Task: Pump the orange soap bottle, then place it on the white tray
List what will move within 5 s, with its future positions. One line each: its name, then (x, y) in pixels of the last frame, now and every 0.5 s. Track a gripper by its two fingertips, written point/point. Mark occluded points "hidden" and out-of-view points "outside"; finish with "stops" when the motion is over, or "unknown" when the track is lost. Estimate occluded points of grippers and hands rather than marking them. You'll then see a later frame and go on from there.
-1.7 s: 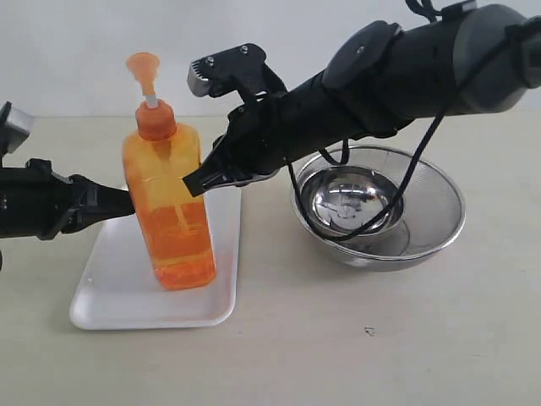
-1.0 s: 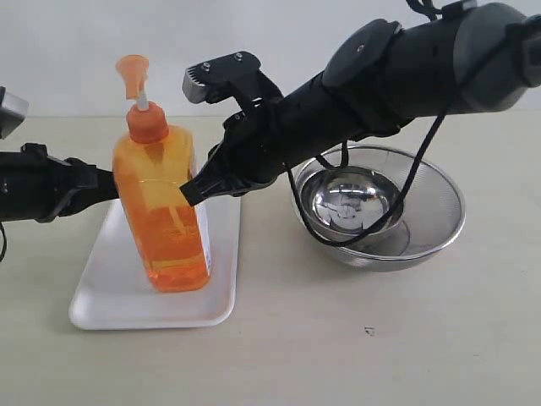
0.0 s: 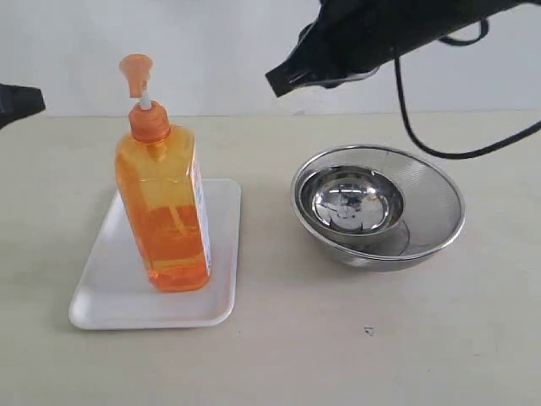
robot's left gripper: (36, 94)/(39, 93) outside (1, 91)/(5, 91) stops
robot's right gripper: (289, 71)/(289, 71) (432, 16)/(432, 16) outside outside outside outside outside outside outside outside outside

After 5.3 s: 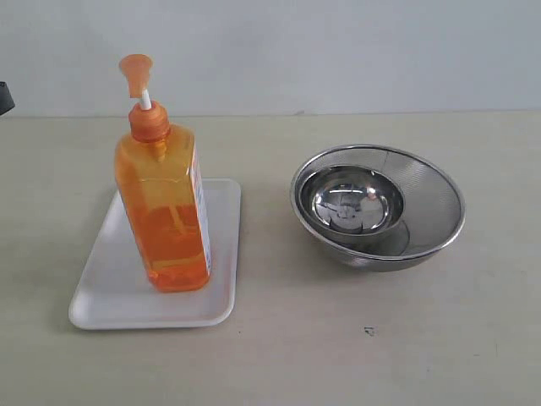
robot's left gripper: (3, 91)/(6, 91) outside outside outside outside outside outside outside stops

